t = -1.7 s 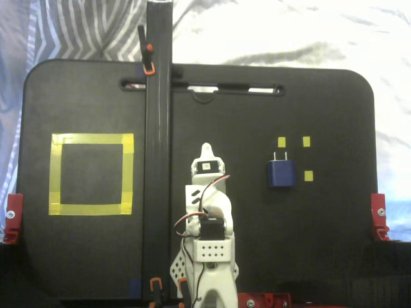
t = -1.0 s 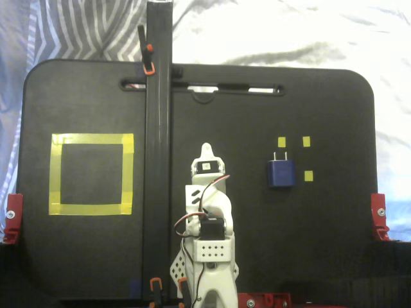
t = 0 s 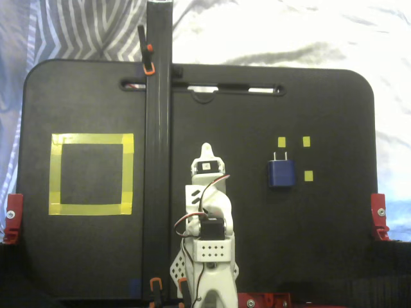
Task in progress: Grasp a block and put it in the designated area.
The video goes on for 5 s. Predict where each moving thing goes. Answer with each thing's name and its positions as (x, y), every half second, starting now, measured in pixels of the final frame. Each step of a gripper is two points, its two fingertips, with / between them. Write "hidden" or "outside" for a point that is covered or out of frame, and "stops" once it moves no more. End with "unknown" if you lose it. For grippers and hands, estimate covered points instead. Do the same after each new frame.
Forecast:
white robot gripper: (206, 144)/(206, 147) (205, 144)/(205, 147) (214, 142)/(215, 144) (227, 122)/(231, 122) (234, 141)/(238, 141) (256, 173)/(260, 174) (280, 180)/(285, 182) (290, 178)/(296, 179) (279, 176)/(298, 179) (264, 174)/(298, 180) (263, 174)/(297, 179)

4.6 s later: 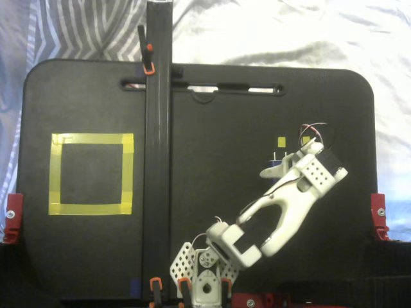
blue plug charger: (281, 173) (282, 173) (282, 173) (283, 172) (284, 169) (277, 162) (241, 139) (185, 129) (145, 139) (127, 150) (109, 162)
white robot gripper: (261, 174)/(298, 180) (263, 174)/(297, 178) (265, 174)/(296, 177) (267, 174)/(295, 175) (267, 172)/(296, 173) (260, 165)/(290, 165) (225, 140)/(255, 140) (169, 129)/(198, 128) (130, 139)/(158, 138) (113, 152)/(140, 150) (95, 164)/(122, 162)

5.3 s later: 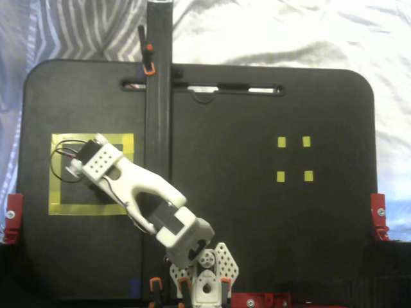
white robot gripper: (85, 171)/(112, 169) (80, 178)/(111, 172) (78, 175)/(111, 168) (78, 158)/(110, 149) (98, 132)/(123, 123) (130, 101)/(145, 96) (162, 77)/(169, 74) (194, 75)/(199, 73) (212, 79)/(214, 78) (215, 93)/(215, 93) (215, 110)/(215, 111)

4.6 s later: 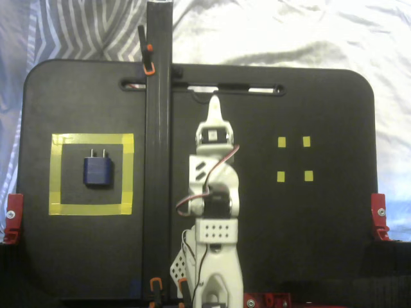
white robot gripper: (215, 96)/(215, 97) (215, 113)/(215, 114) (209, 122)/(210, 123) (205, 132)/(206, 134) (204, 139)/(204, 141) (204, 143)/(204, 146) stops

